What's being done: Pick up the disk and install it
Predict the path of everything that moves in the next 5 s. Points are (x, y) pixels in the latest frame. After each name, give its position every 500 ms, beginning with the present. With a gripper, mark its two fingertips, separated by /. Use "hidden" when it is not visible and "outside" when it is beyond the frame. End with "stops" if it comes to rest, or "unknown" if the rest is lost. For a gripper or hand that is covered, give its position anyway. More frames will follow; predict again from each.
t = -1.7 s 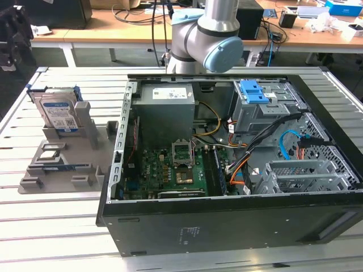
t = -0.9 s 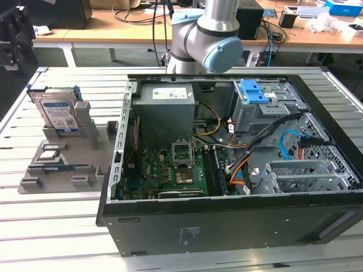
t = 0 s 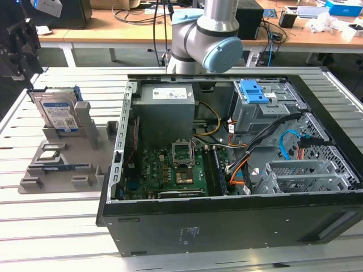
gripper: (39, 75)/(30, 88) (41, 77)/(33, 91) (45, 78)/(37, 91) (49, 82)/(41, 95) (52, 84)/(45, 97) (55, 89)/(48, 102) (56, 92)/(50, 106) (58, 96)/(51, 110) (58, 96)/(51, 110) (57, 99)/(53, 108) (57, 100)/(54, 107)

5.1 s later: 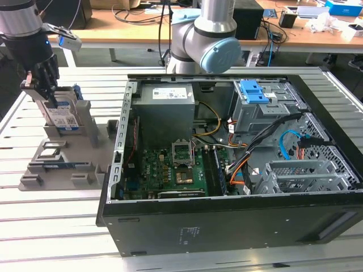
hard disk in blue caddy: (60, 110) (60, 110) (60, 110) (60, 109) (59, 107) (57, 104) (56, 99) (55, 96) (53, 92) (52, 87) (50, 81)
gripper: (57, 100)/(54, 107) (57, 100)/(54, 108) (57, 101)/(54, 108) (57, 100)/(53, 107) (56, 97)/(52, 104) (54, 94)/(51, 101) (52, 89)/(48, 96) (51, 85)/(47, 92) (49, 81)/(45, 88) (47, 75)/(42, 82) (44, 69)/(39, 76)

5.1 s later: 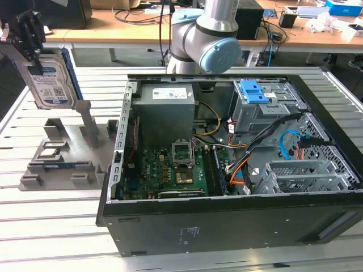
hard disk in blue caddy: (49, 79) (48, 75) (46, 70) (44, 64) (42, 59) (41, 54) (38, 47) (35, 39) (32, 31) (30, 23) (27, 15)
gripper: (43, 67)/(39, 74) (41, 62)/(36, 69) (39, 57)/(34, 64) (37, 53)/(32, 59) (35, 47)/(30, 54) (32, 40)/(26, 46) (29, 33)/(23, 39) (25, 23)/(19, 29) (21, 15)/(15, 21) (18, 7)/(11, 12) outside/(7, 2)

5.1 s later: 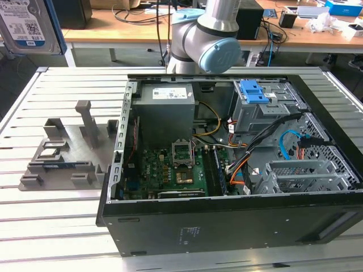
hard disk in blue caddy: (26, 13) (27, 11) (28, 9) (29, 7) (34, 6) (45, 6) (57, 6) (68, 6) (80, 6) (91, 6) (103, 6)

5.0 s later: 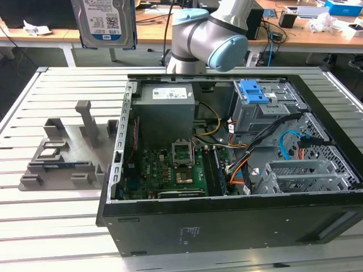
hard disk in blue caddy: (103, 6) (113, 6) (130, 6) (143, 6) (156, 6) (167, 6) (179, 6) (190, 6) (201, 6) (211, 6) (221, 6)

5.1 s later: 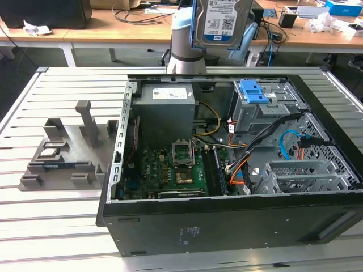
hard disk in blue caddy: (223, 6) (229, 6) (235, 6) (236, 8) (238, 11) (240, 14) (242, 16) (243, 18) (244, 20) stops
gripper: outside outside outside outside outside/(238, 1) outside/(240, 4) (238, 1)/(242, 7) (239, 3)/(243, 8) (240, 4)/(244, 9) (241, 5)/(245, 11) (242, 6)/(246, 12)

